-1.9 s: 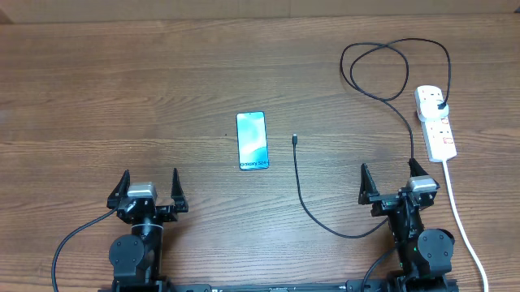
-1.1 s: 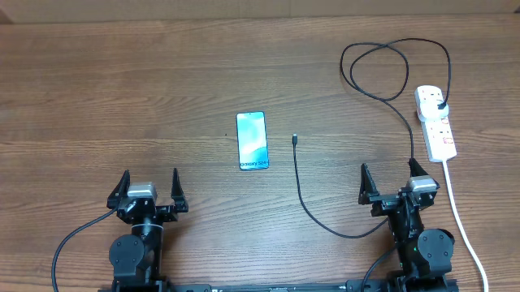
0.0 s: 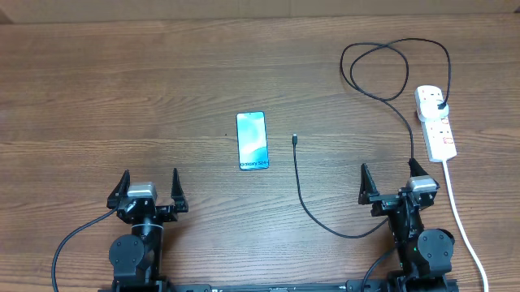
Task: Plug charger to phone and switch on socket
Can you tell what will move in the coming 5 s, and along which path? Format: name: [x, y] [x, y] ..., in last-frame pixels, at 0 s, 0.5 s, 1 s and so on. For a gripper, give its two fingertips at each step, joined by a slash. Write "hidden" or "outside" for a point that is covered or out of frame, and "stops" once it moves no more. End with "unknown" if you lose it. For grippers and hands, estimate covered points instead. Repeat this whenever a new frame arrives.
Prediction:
robot's left gripper: [130, 173]/[174, 170] [157, 173]/[186, 168] [143, 157]/[171, 164] [133, 138]/[174, 131] [181, 121]/[224, 119] [228, 119]/[271, 122] [229, 135]/[267, 127] [237, 138]/[273, 137] [237, 133]/[273, 132] [233, 135]/[269, 133] [233, 139]/[268, 137]

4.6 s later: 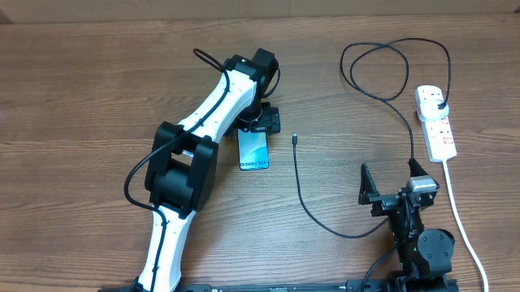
Galaxy smartphone with blue screen: [253, 140] [253, 140] [253, 140] [253, 140] [253, 140] [253, 140] [252, 141] [252, 141] [251, 149] [259, 157] [262, 138]
robot's left gripper: [233, 135]/[269, 133] [234, 139]/[269, 136] [235, 140]/[270, 138] [235, 140]/[270, 138] [235, 140]/[270, 138] [235, 140]/[270, 138] [236, 140]/[266, 138] [238, 140]/[265, 138] [235, 146]/[262, 143] [251, 163]/[274, 150] [263, 134]/[273, 109]

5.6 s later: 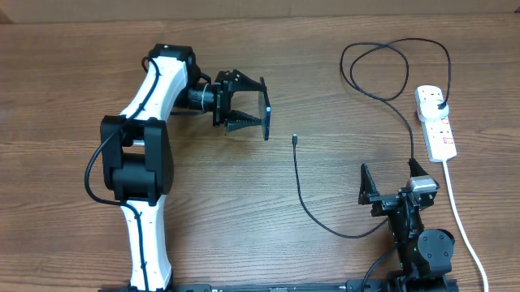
robot's right gripper: [365, 165]/[409, 160] [365, 165]/[409, 160] [365, 165]/[409, 160] [365, 165]/[409, 160] [330, 208]/[363, 168] [339, 182]/[368, 143] [323, 162]/[338, 154] [273, 146]/[318, 139] [244, 120]/[283, 114] [250, 113]/[280, 109] [255, 112]/[270, 110]

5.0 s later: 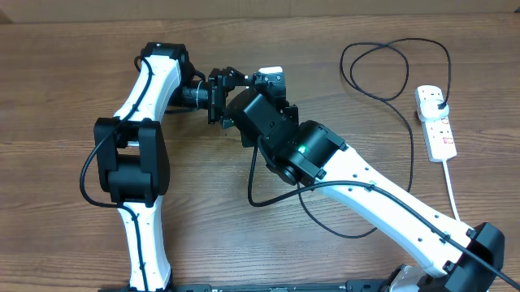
Galaxy smartphone with blue screen: hidden hidden hidden [262, 101] [260, 100] hidden [257, 97] [237, 94] [208, 90] [203, 92] [203, 92]
robot's left gripper: [258, 113]/[260, 84] [258, 113]/[260, 84] [257, 116]/[258, 75] [257, 109]/[258, 82] [258, 102]/[258, 89] [258, 96]/[258, 95] [259, 95]/[259, 94] [246, 99]/[246, 99] [206, 94]/[206, 94] stops
robot's right gripper: [255, 112]/[270, 110] [262, 111]/[264, 111] [266, 108]/[266, 108] [265, 109]/[265, 109] [262, 108]/[262, 108] [259, 101]/[260, 109] [265, 91]/[292, 126] [309, 114]/[350, 131] [293, 133]/[317, 134] [293, 144]/[309, 143] [293, 145]/[305, 144]

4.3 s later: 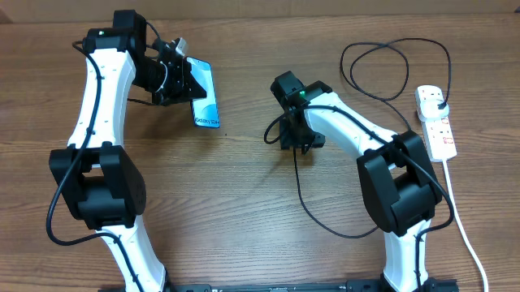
Galaxy smartphone with blue screen: [203, 92] [203, 92] [203, 92] [203, 92] [203, 92] [203, 92] [214, 59] [228, 38] [234, 44] [241, 49] [240, 49]
black charger cable: [376, 127] [376, 127] [376, 127] [376, 127] [376, 127] [376, 127] [369, 120] [361, 115] stops
robot's left gripper: [204, 95]/[205, 95] [204, 95]/[204, 95] [204, 95]/[204, 95] [204, 95]/[204, 95] [204, 95]/[204, 95] [204, 95]/[204, 95] [224, 61]/[224, 61] [235, 39]/[235, 39] [238, 46]/[238, 46] [244, 50]/[244, 50] [244, 51]/[244, 51]
robot's right gripper: [291, 144]/[310, 143] [292, 143]/[307, 142] [294, 146]/[304, 146] [296, 145]/[300, 145] [296, 145]/[300, 145] [297, 145]/[298, 145] [277, 120]/[277, 120] [253, 115]/[253, 115] [254, 110]/[254, 110] stops

